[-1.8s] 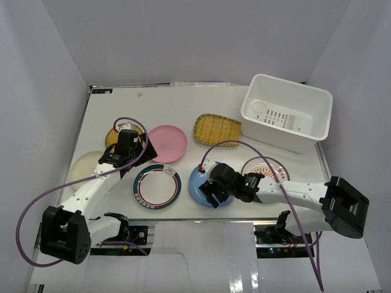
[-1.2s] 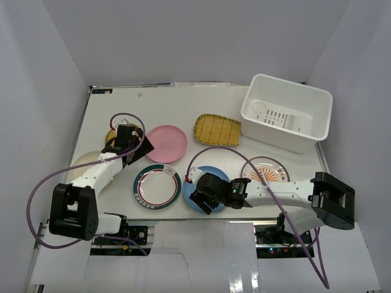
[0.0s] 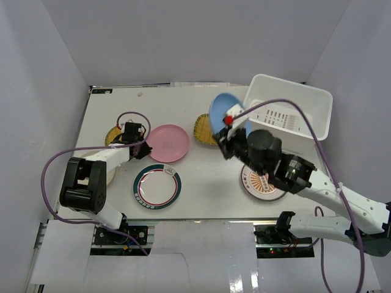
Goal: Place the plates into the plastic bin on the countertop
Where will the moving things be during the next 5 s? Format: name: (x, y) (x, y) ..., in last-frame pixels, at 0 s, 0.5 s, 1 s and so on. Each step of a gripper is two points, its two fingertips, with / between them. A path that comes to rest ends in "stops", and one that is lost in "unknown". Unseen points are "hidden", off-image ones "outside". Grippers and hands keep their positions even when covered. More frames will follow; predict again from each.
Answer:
blue plate: (229, 117) (282, 110) (257, 119) (258, 121) (258, 121) hidden hidden hidden hidden hidden hidden
pink plate: (168, 143) (172, 136) (191, 116) (240, 98) (255, 112) (258, 118) (258, 118) (258, 119) (259, 119) (260, 119) hidden
oblong yellow woven plate: (218, 130) (218, 130) (207, 130) (207, 130) (206, 130) (206, 130) (207, 130) (202, 120) (193, 102) (262, 94) (269, 114)
white plastic bin: (287, 113) (287, 113) (276, 114) stops
robot's left gripper: (149, 152)/(149, 152) (152, 144)/(152, 144) (169, 122)/(169, 122) (217, 101)/(217, 101) (238, 103)/(249, 101) (170, 104)/(187, 100) (129, 161)/(139, 146) (128, 163)/(134, 147) (127, 160)/(131, 145) (127, 155)/(130, 146) (127, 150)/(128, 147)
robot's right gripper: (213, 135)/(213, 135) (262, 107)/(262, 107) (236, 111)/(253, 109) (290, 84)/(290, 84) (267, 112)/(268, 112) (197, 155)/(204, 150) (189, 154)/(199, 138) (195, 145)/(199, 138) (184, 118)/(185, 117) (251, 87)/(252, 87) (241, 110)/(260, 103)

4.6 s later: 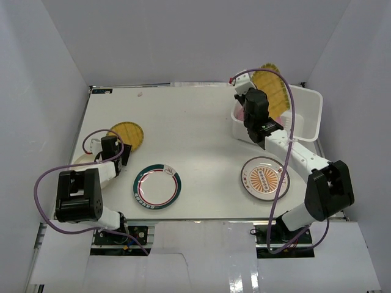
oblong yellow woven plate: (270, 93) (269, 117) (267, 118) (267, 118) (266, 118) (264, 118) stops
round yellow woven plate: (125, 138) (128, 133) (142, 127) (171, 114) (203, 125) (237, 122) (267, 120) stops
orange sunburst plate: (265, 178) (265, 178) (265, 178) (265, 178) (265, 178) (265, 178) (265, 178) (265, 178) (265, 178) (265, 178) (252, 172)
green-rimmed white plate: (157, 186) (157, 186) (157, 186) (157, 186) (157, 186) (157, 186) (157, 186) (158, 186) (168, 181) (172, 176) (173, 175)
robot's left gripper: (127, 155)/(130, 146) (127, 149)/(128, 147) (133, 134)/(134, 133) (160, 124)/(161, 123) (175, 128)/(176, 127) (145, 147)/(159, 140) (126, 182)/(143, 170) (132, 190)/(145, 179) (143, 188)/(149, 182) (151, 183)/(152, 182) (152, 182)/(152, 181)
robot's right gripper: (253, 91)/(254, 90) (240, 111)/(260, 103) (221, 117)/(239, 110) (204, 119)/(218, 113) (209, 113)/(210, 113) (274, 95)/(274, 95) (273, 98)/(289, 107) (248, 138)/(262, 140) (262, 162)/(277, 170) (283, 174)/(297, 188) (269, 176)/(272, 179)

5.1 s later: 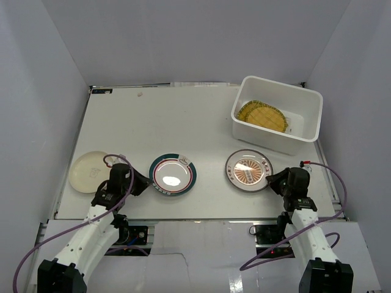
oblong yellow woven plate: (261, 117) (261, 117) (261, 117) (259, 118) (253, 122) hidden hidden (246, 125) stops
round yellow woven plate: (266, 122) (266, 122) (266, 122) (264, 123) (257, 126) hidden hidden hidden hidden hidden hidden
orange sunburst plate: (249, 170) (235, 155) (247, 121) (269, 112) (252, 114) (249, 123) (252, 125) hidden hidden hidden hidden
green-rimmed white plate: (173, 175) (173, 174) (174, 174) (177, 160) (180, 128) (206, 111) (239, 115) (254, 125) stops
white plastic bin: (277, 114) (277, 114) (277, 114) (274, 115) (268, 119) (262, 124) stops
robot's left gripper: (152, 181)/(152, 181) (152, 179)/(153, 178) (149, 187)/(157, 179) (156, 174)/(156, 174) (157, 138)/(157, 138) (183, 115)/(183, 115) (224, 111)/(224, 111) (211, 97)/(229, 93) (123, 119)/(140, 116) (127, 149)/(146, 144) (129, 150)/(146, 146)
robot's right gripper: (267, 178)/(269, 179) (251, 171)/(251, 171) (278, 107)/(278, 108) (289, 117)/(290, 118) (245, 122)/(252, 125) (246, 126)/(263, 131) (286, 120)/(289, 121) (241, 123)/(251, 123) (160, 160)/(171, 156) (114, 168)/(127, 164) (120, 168)/(126, 166)

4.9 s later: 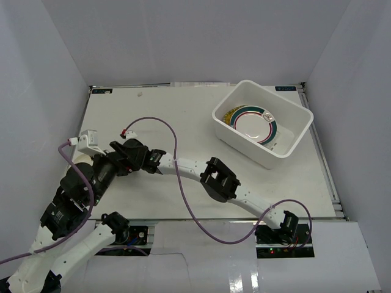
cream plate: (92, 172) (91, 172) (90, 173) (89, 173) (96, 172) (98, 183) (102, 187) (106, 183) (152, 170) (175, 165) (188, 134)
robot's left gripper: (130, 150)/(147, 146) (129, 151)/(146, 147) (123, 158)/(141, 147) (105, 168)/(118, 157) (115, 166)/(118, 164) (109, 162)/(118, 156) (111, 175)/(120, 168) (123, 167)/(123, 167) (172, 168)/(172, 168) (191, 173)/(191, 173) (179, 159)/(197, 168)
robot's right gripper: (116, 168)/(124, 165) (134, 170)/(145, 166) (160, 176)/(166, 173) (182, 184)/(188, 179) (185, 184)/(192, 178) (187, 184)/(194, 177) (187, 184)/(194, 177) (194, 174)/(207, 164) (198, 131)/(212, 127) (182, 156)/(195, 153) (188, 146)/(190, 146)

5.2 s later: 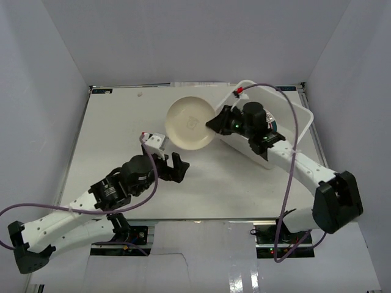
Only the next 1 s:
cream plate: (191, 123) (262, 112) (254, 124)
robot's left gripper: (169, 156)/(189, 163) (149, 160)/(169, 162) (154, 146)/(175, 148)
robot's right gripper: (207, 123)/(209, 123) (270, 107)/(283, 115) (278, 112)/(295, 121)

